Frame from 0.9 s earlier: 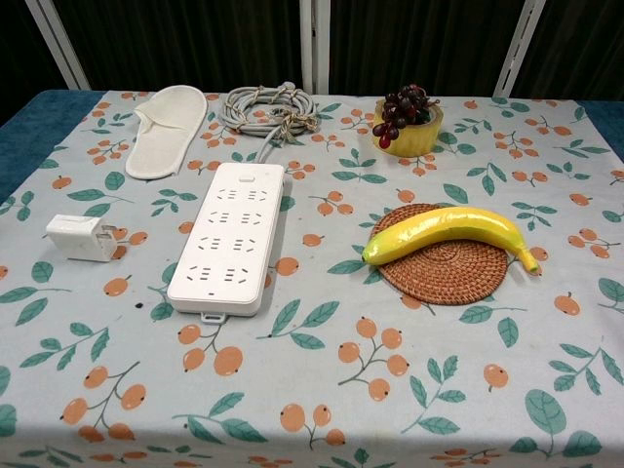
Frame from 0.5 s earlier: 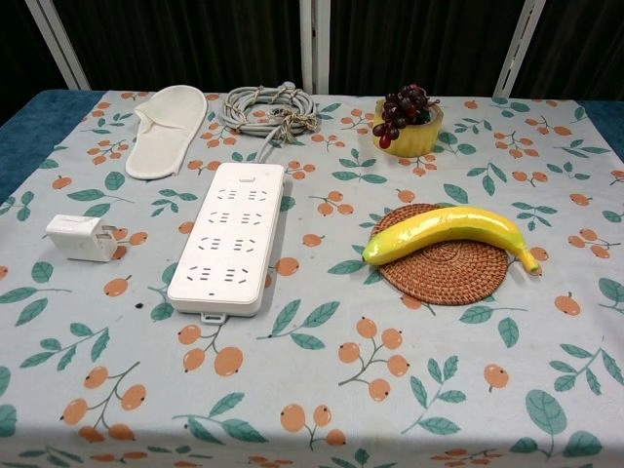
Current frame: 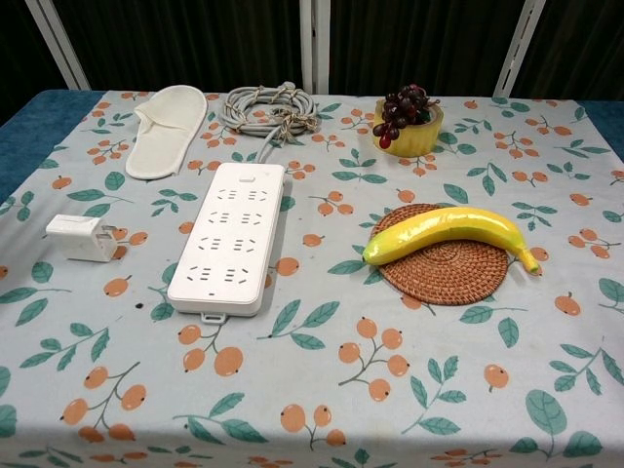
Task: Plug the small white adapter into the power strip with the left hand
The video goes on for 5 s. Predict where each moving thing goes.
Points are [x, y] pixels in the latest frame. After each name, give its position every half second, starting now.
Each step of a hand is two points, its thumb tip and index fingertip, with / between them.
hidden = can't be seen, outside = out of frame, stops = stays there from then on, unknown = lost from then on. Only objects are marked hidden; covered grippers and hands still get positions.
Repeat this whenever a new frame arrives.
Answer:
small white adapter: [82, 238] [82, 238] [92, 238] [124, 240] [152, 243] [152, 243] [152, 243] [152, 243] [140, 218] [167, 177] [203, 180]
left robot hand: outside [40, 224]/[67, 140] [59, 225]/[96, 142] [94, 225]/[132, 138] [129, 229]/[172, 142] [137, 247]/[166, 186] [143, 256]/[160, 215] [150, 254]/[160, 220] [144, 230]/[146, 199] [172, 188]/[178, 157] [208, 190]/[218, 161]

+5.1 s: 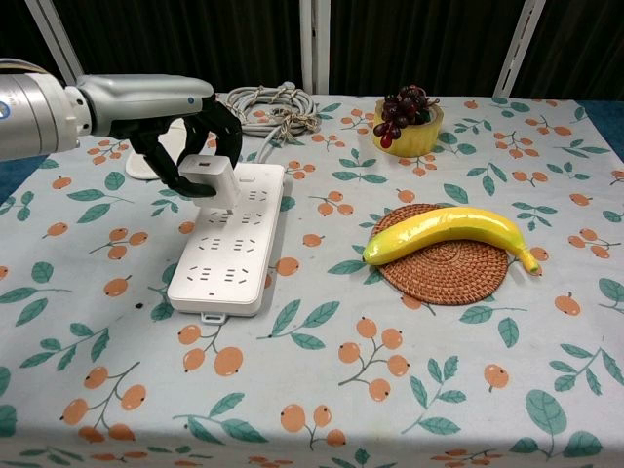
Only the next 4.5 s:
small white adapter: [210, 182] [206, 191] [207, 191] [206, 193] [206, 196] stops
left robot hand: [215, 192]/[225, 164] [211, 201]/[222, 172] [213, 202]/[223, 173] [213, 206]/[223, 175] [213, 209]/[222, 180] [214, 211]/[223, 182] [215, 215]/[229, 182] [201, 216]/[239, 164] [57, 115]/[76, 41] outside

